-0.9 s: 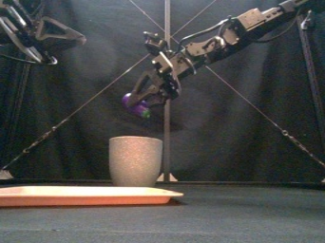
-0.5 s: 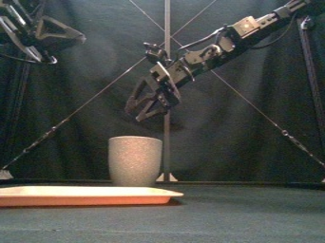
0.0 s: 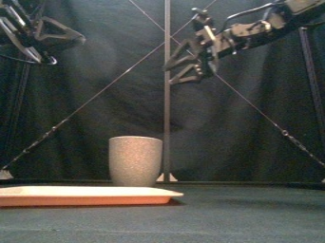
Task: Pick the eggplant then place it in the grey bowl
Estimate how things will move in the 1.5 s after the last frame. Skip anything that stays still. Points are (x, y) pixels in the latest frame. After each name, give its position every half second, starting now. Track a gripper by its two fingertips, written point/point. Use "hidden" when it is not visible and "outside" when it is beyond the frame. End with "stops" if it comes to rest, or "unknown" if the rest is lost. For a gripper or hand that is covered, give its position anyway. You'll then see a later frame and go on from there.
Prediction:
robot's right gripper: (168, 59)/(173, 75) (252, 8)/(241, 33) (278, 2)/(261, 29) (278, 6)/(261, 32)

